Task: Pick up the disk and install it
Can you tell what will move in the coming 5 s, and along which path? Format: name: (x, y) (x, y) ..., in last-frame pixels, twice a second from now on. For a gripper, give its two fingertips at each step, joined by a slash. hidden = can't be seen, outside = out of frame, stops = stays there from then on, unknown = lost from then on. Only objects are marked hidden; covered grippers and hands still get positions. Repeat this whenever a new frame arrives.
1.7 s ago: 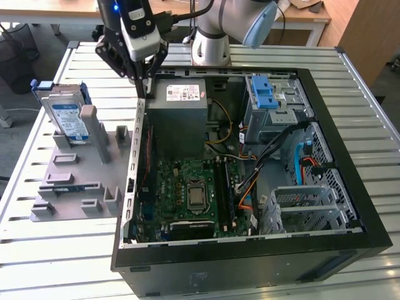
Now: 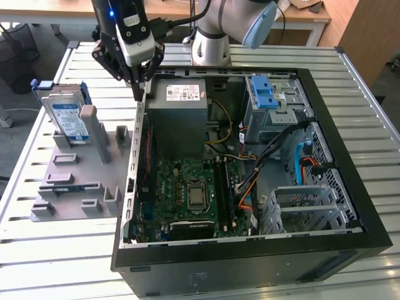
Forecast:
black robot gripper: (136, 101)/(140, 101) (135, 101)/(139, 100) (134, 101)/(138, 100) (133, 100)/(137, 100) (132, 100)/(136, 99) (131, 100)/(135, 99) (131, 100)/(134, 99) (130, 100)/(134, 99) (130, 100)/(133, 99) stops

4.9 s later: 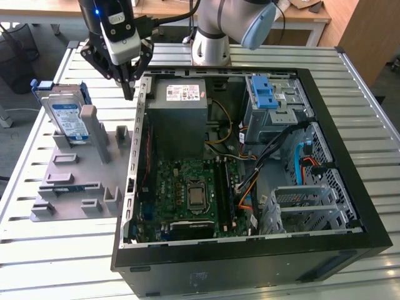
black robot gripper: (127, 100)/(131, 99) (126, 100)/(130, 99) (125, 100)/(129, 99) (125, 99)/(129, 98) (124, 98)/(128, 97) (123, 96)/(127, 95) (119, 94)/(123, 94) (116, 93)/(120, 92) (112, 91)/(116, 91) stops

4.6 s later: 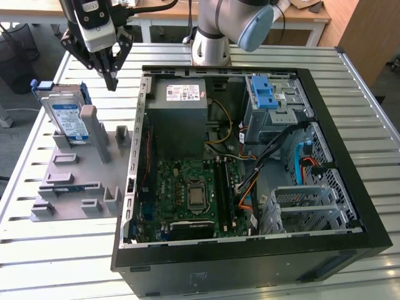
black robot gripper: (110, 91)/(114, 90) (110, 91)/(113, 90) (108, 91)/(112, 90) (106, 91)/(110, 90) (103, 91)/(107, 90) (100, 89)/(104, 88) (98, 88)/(101, 87) (96, 88)/(100, 87) (95, 88)/(99, 87) stops

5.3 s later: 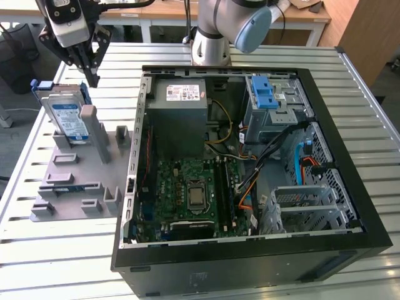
black robot gripper: (91, 88)/(95, 87) (89, 87)/(93, 86) (87, 86)/(91, 85) (86, 84)/(89, 83) (80, 84)/(84, 83) (77, 84)/(80, 83) (73, 84)/(77, 83) (70, 84)/(74, 83) (67, 84)/(70, 83) (63, 84)/(67, 83) (60, 84)/(64, 84)

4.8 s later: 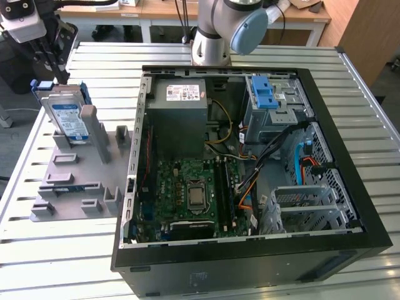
black robot gripper: (61, 84)/(65, 84) (59, 84)/(62, 84) (57, 84)/(61, 84) (57, 84)/(61, 84) (56, 84)/(60, 84) (54, 84)/(58, 84) (53, 84)/(57, 84) (51, 84)/(55, 84) (49, 84)/(53, 84) (47, 84)/(51, 83) (45, 84)/(49, 83)

